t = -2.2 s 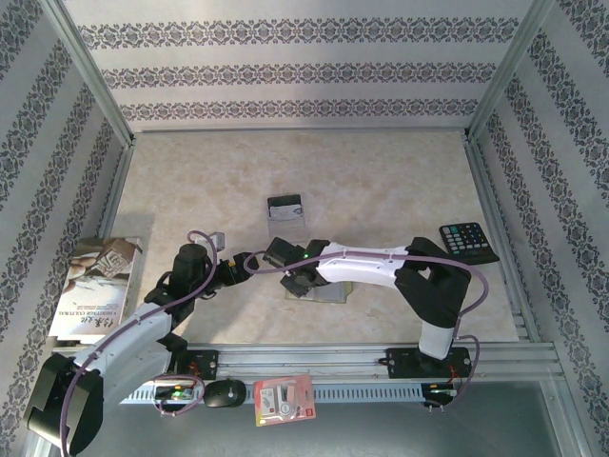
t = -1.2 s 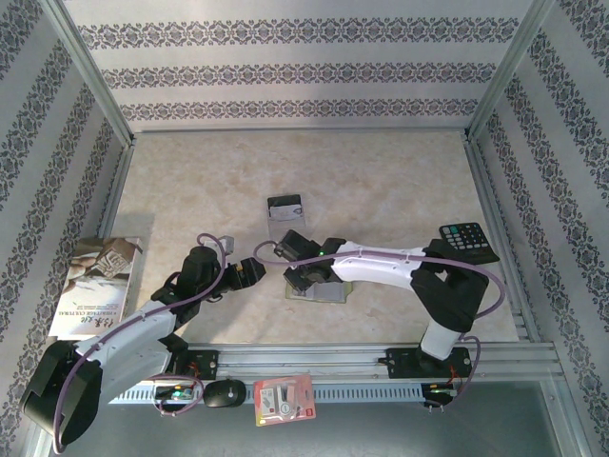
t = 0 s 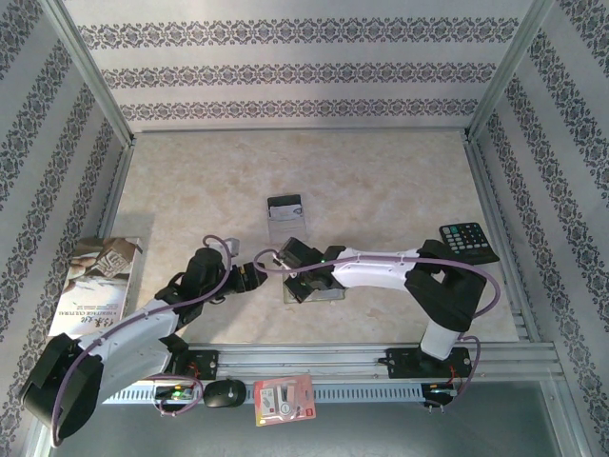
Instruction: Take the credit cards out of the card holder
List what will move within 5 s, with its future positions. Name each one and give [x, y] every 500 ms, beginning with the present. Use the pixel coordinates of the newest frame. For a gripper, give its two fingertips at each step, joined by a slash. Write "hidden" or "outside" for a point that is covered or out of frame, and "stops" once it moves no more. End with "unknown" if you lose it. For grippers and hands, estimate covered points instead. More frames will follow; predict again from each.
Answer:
robot's left gripper: [254, 271]/[269, 268] [274, 283]/[280, 283] [281, 284]/[283, 284] [288, 280]/[289, 280] [285, 283]/[285, 283] [287, 287]/[287, 287] [287, 287]/[287, 287] [297, 276]/[299, 276] [320, 284]/[322, 284] [321, 289]/[325, 289] [294, 280]/[298, 280]
robot's right gripper: [291, 282]/[291, 282] [285, 282]/[286, 281] [287, 281]/[287, 280] [288, 281]/[288, 281] [286, 279]/[287, 279] [297, 277]/[305, 274] [313, 264]/[324, 261] [324, 266]/[335, 264] [336, 268]/[346, 267] [339, 266]/[348, 265] [310, 264]/[315, 263]

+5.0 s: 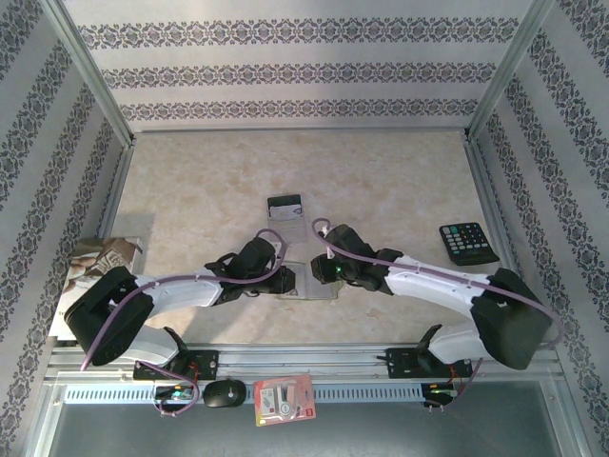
robot's right gripper: [311, 264]/[316, 263] [314, 278]/[319, 277] [295, 263]/[299, 262] [297, 270]/[301, 269] [304, 274]/[307, 274] [303, 276]/[306, 276] [301, 277]/[305, 277] [302, 277]/[305, 277] [301, 277]/[305, 277] [301, 279]/[301, 279] [309, 276]/[309, 276]

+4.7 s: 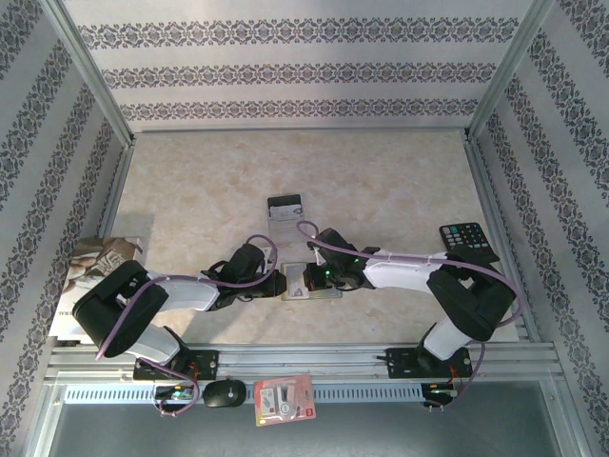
white credit card: [298, 282] [305, 281] [304, 281] [304, 281] [323, 275] [324, 276] [321, 279] hidden hidden hidden hidden
robot's left gripper: [289, 284]/[290, 284] [289, 284]/[290, 284] [289, 284]/[290, 284] [289, 284]/[290, 284] [287, 283]/[291, 283] [276, 270]/[284, 270] [271, 274]/[279, 274] [268, 273]/[276, 273] [260, 271]/[268, 269] [258, 273]/[266, 271] [257, 268]/[264, 266]
robot's right gripper: [303, 278]/[303, 278] [310, 277]/[311, 277] [307, 277]/[314, 277] [310, 277]/[310, 277] [326, 270]/[327, 270] [319, 262]/[319, 262] [310, 275]/[313, 274] [310, 266]/[310, 266] [284, 200]/[284, 200] [281, 190]/[281, 190] [282, 202]/[282, 202]

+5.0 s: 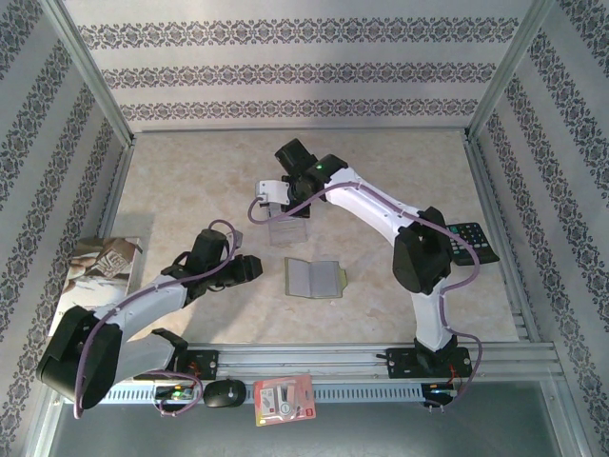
robot's left gripper: [256, 268]/[264, 266] [257, 266]/[265, 263] [258, 266]/[265, 264] [257, 266]/[265, 263] [256, 260]/[265, 257] [275, 271]/[285, 270] [297, 273]/[299, 273] [277, 281]/[283, 280] [232, 232]/[259, 231] [174, 203]/[210, 200] [179, 221]/[212, 220]
robot's right gripper: [282, 202]/[282, 202] [282, 207]/[282, 207] [285, 208]/[285, 208] [282, 208]/[282, 199] [272, 173]/[280, 164] [316, 228]/[327, 225] [339, 259]/[352, 257] [332, 268]/[345, 266] [334, 231]/[360, 229] [370, 193]/[403, 202] [380, 200]/[414, 205]

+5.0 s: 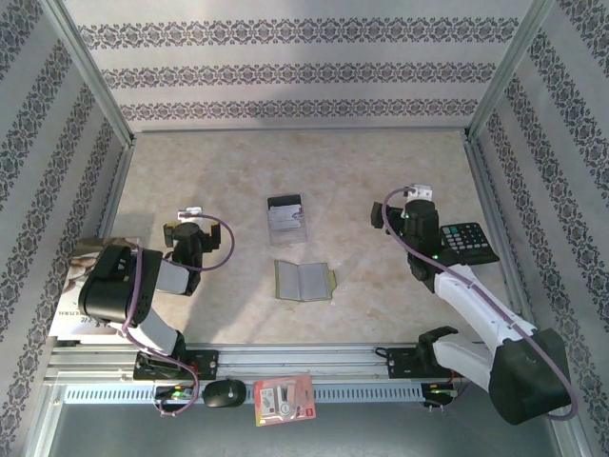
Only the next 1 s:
robot's right gripper: [381, 200]/[415, 205] [408, 211]/[441, 217] [403, 201]/[436, 206]

